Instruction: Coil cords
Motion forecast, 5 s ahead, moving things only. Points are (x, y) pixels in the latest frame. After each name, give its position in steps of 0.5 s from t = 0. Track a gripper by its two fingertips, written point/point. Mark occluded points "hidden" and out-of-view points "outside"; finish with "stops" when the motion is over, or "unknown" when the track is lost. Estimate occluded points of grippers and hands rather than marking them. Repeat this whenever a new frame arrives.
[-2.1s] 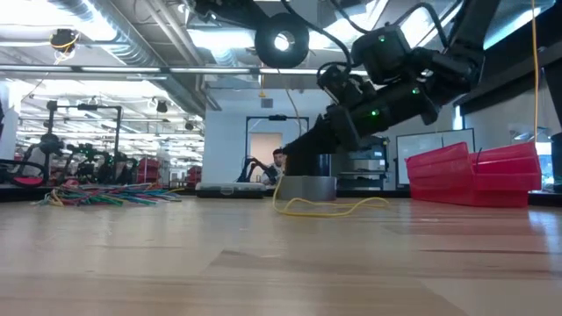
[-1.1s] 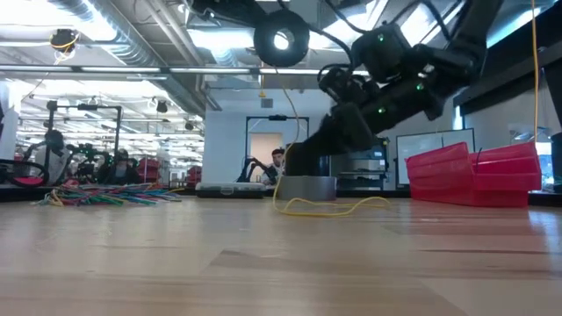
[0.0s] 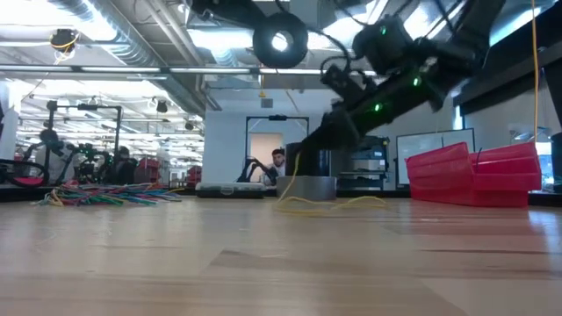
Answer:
black spool: (280, 40) (273, 64) (288, 71) (304, 78) (306, 76) (306, 68) (301, 62) (294, 57) (291, 50) (292, 49) (287, 52)
yellow cord: (307, 180) (312, 165) (309, 164) (306, 163) (291, 166) (290, 170) (294, 172) (298, 173) (299, 172) stops
robot's left gripper: (271, 27)/(271, 27) (264, 50)/(264, 50) (282, 66)/(282, 66) (293, 66)/(293, 66) (300, 59)/(300, 59) (298, 49)/(298, 49) (288, 31)/(288, 31) (282, 40)/(282, 40) (283, 35)/(283, 35) stops
robot's right gripper: (298, 149)/(299, 148) (326, 80)/(326, 80) (320, 58)/(320, 59) (294, 25)/(294, 26) (275, 56)/(275, 56) (285, 96)/(285, 97) (288, 102)/(288, 102) (310, 104)/(314, 103) (321, 134)/(321, 132) (279, 161)/(281, 158) (280, 161)/(280, 161)

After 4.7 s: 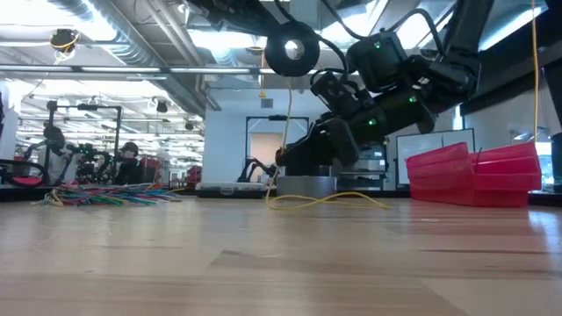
black spool: (292, 49) (284, 53) (276, 57) (270, 69) (280, 84) (300, 84) (306, 74) (302, 57) (297, 44) (294, 42) (291, 41)
yellow cord: (299, 172) (307, 170) (314, 169) (321, 160) (326, 144) (317, 140) (302, 152) (298, 155) (291, 147) (289, 146) (287, 145)
robot's left gripper: (284, 35)/(284, 35) (283, 35)/(283, 35) (274, 32)/(274, 32) (261, 53)/(261, 53) (273, 70)/(273, 70) (295, 70)/(295, 70) (298, 61)/(298, 61) (293, 41)/(293, 41) (286, 29)/(286, 29) (281, 26)/(281, 26) (281, 26)/(281, 26)
robot's right gripper: (278, 161)/(279, 158) (282, 165)/(282, 165) (310, 147)/(311, 147) (328, 102)/(328, 102) (323, 61)/(323, 61) (304, 34)/(304, 34) (281, 72)/(281, 72) (294, 90)/(294, 90) (303, 103)/(304, 102) (319, 103)/(315, 106) (265, 119)/(265, 124)

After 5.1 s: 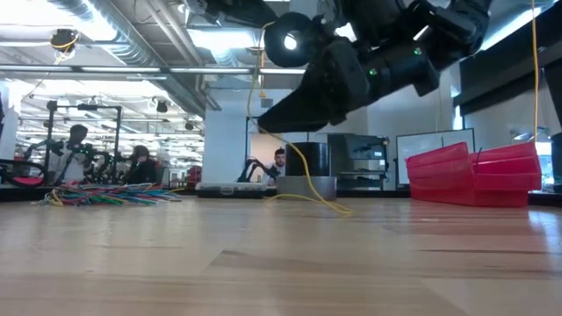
black spool: (291, 40) (291, 39) (268, 23) (274, 53) (280, 83) (289, 88) (298, 75) (293, 48) (288, 31) (288, 28) (292, 28)
yellow cord: (286, 145) (289, 148) (309, 144) (316, 140) (322, 135) (318, 136) (309, 140) (314, 140) (273, 135) (242, 141) (247, 146)
robot's left gripper: (281, 26)/(281, 26) (281, 26)/(281, 26) (260, 9)/(260, 9) (243, 42)/(243, 42) (260, 76)/(260, 76) (291, 74)/(291, 74) (291, 54)/(291, 54) (287, 24)/(287, 24) (282, 12)/(282, 12) (282, 11)/(282, 11) (287, 5)/(287, 5)
robot's right gripper: (261, 122)/(261, 128) (264, 141)/(264, 141) (289, 142)/(289, 142) (314, 105)/(314, 105) (305, 71)/(305, 71) (279, 63)/(279, 64) (280, 87)/(280, 87) (289, 106)/(290, 107) (349, 122)/(346, 120) (301, 107)/(300, 106) (245, 88)/(246, 92)

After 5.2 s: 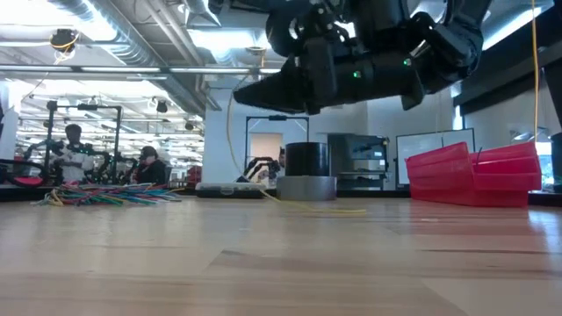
black spool: (293, 28) (295, 25) (295, 21) (283, 17) (270, 33) (265, 62) (273, 81) (276, 72) (284, 33) (296, 22) (297, 18)
yellow cord: (252, 147) (252, 147) (256, 144) (286, 139) (309, 129) (309, 111) (280, 100) (227, 142) (239, 130) (246, 122) (249, 118)
robot's left gripper: (288, 9)/(288, 9) (290, 4)/(290, 4) outside outside (268, 9)/(268, 9) (264, 41)/(264, 41) (273, 63)/(273, 63) (274, 56)/(274, 56) (280, 15)/(280, 15) (289, 2)/(289, 2) outside
robot's right gripper: (238, 95)/(240, 98) (233, 89)/(236, 93) (236, 122)/(237, 122) (276, 124)/(276, 124) (306, 95)/(306, 95) (316, 59)/(317, 59) (306, 34)/(306, 34) (324, 72)/(324, 74) (294, 105)/(294, 107) (241, 87)/(245, 91) (243, 94)/(243, 94)

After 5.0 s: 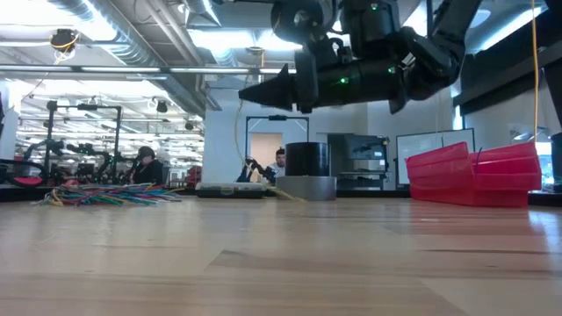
black spool: (297, 18) (288, 35) (279, 51) (289, 58) (304, 63) (310, 63) (309, 60) (309, 57) (311, 54) (310, 53) (308, 39)
yellow cord: (249, 118) (282, 117) (315, 116) (316, 117) (310, 119) (301, 124) (317, 116) (331, 109) (334, 108) (331, 107) (318, 109)
robot's left gripper: outside outside (277, 23)/(277, 23) (289, 55)/(289, 55) (296, 48)/(296, 48) (304, 45)/(304, 45) (305, 39)/(305, 39) stops
robot's right gripper: (243, 94)/(243, 94) (282, 97)/(282, 97) (322, 82)/(322, 82) (317, 46)/(317, 46) (300, 34)/(300, 34) (291, 41)/(291, 41) (292, 43)/(293, 52) (298, 62)/(299, 69) (317, 78)/(317, 84) (332, 75)/(330, 81) (320, 60)/(319, 61)

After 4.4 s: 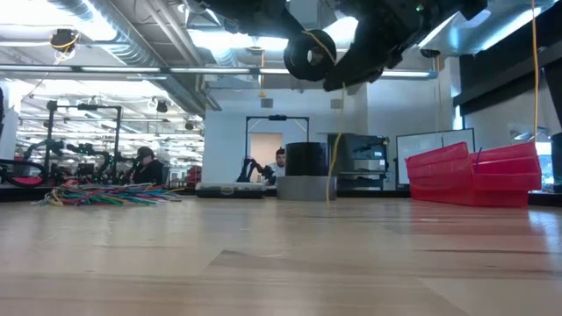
black spool: (310, 55) (308, 41) (307, 28) (303, 22) (297, 28) (296, 28) (297, 28) (294, 31) (288, 56) (300, 67) (301, 73)
yellow cord: (334, 107) (321, 108) (307, 110) (301, 111) (303, 112) (303, 111) (304, 111) (313, 106) (318, 86) (302, 61) (290, 57)
robot's left gripper: (304, 37)/(304, 37) (304, 36)/(304, 36) (308, 19)/(308, 19) (286, 1)/(286, 1) (287, 10)/(287, 10) (287, 9)/(287, 9) (287, 9)/(287, 9) (286, 12)/(286, 12) (281, 37)/(281, 37) (293, 48)/(293, 48) (293, 54)/(293, 54)
robot's right gripper: (327, 81)/(325, 87) (330, 67)/(330, 67) (293, 77)/(293, 78) (313, 77)/(313, 77) (338, 73)/(337, 74) (326, 108)/(324, 108) (305, 126)/(302, 126) (319, 108)/(319, 108) (338, 61)/(338, 61) (313, 25)/(313, 25) (326, 37)/(324, 40)

